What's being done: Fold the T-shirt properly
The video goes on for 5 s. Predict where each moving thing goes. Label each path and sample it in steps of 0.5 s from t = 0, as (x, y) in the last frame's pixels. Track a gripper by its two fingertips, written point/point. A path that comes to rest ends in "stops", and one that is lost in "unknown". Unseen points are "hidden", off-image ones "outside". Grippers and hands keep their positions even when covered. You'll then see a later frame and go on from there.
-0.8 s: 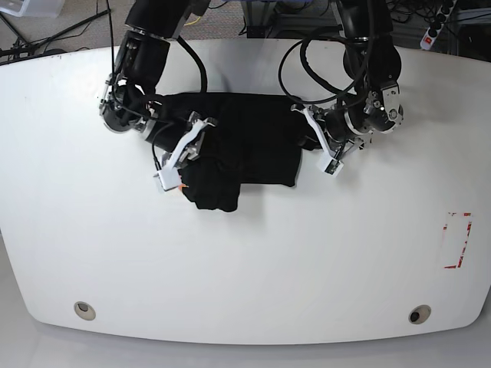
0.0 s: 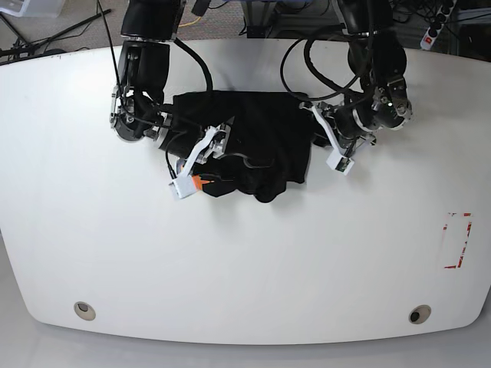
black T-shirt with colorful print: (242, 142) (249, 141) (251, 140) (251, 139) (249, 138) (252, 139) (268, 145) (284, 147) (289, 147) (295, 147) (312, 147)
robot's left gripper: (317, 143)/(309, 140) (372, 152)/(363, 149) (408, 142)/(400, 139) (369, 152)/(361, 146) (298, 153)/(291, 145) (293, 139)/(287, 132) (331, 161)/(324, 153) (332, 143)/(325, 135) (353, 121)/(346, 114) (365, 174)/(358, 168) (384, 208)/(377, 202)
robot's right gripper: (259, 166)/(235, 174) (251, 153)/(231, 161) (300, 127)/(281, 140) (261, 153)/(240, 166) (215, 178)/(204, 181) (213, 175)/(204, 177) (192, 188)/(183, 192) (209, 203)/(199, 209) (232, 192)/(223, 198) (218, 151)/(209, 158) (261, 114)/(252, 122)

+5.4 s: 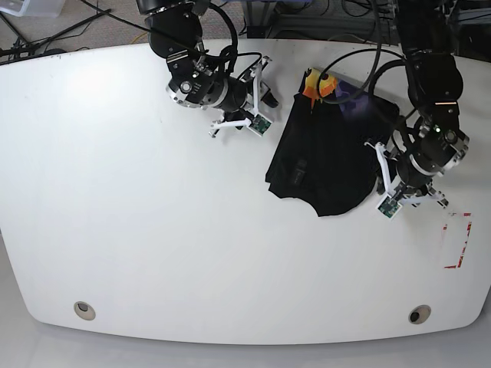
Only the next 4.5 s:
black T-shirt with colorful print: (333, 146) (333, 146) (384, 139) (435, 133) (476, 127) stops
robot's left gripper: (385, 201)/(377, 194) (347, 169)/(324, 152) (383, 156)/(360, 145) (488, 137)/(467, 132) outside (461, 198)/(434, 193) (415, 136)/(388, 136) (401, 45)/(373, 45) outside outside
robot's right gripper: (268, 110)/(260, 118) (242, 122)/(233, 130) (231, 132)/(221, 140) (229, 137)/(219, 145) (226, 136)/(216, 144) (185, 170)/(173, 176) (145, 135)/(133, 138) (142, 58)/(131, 61) outside outside

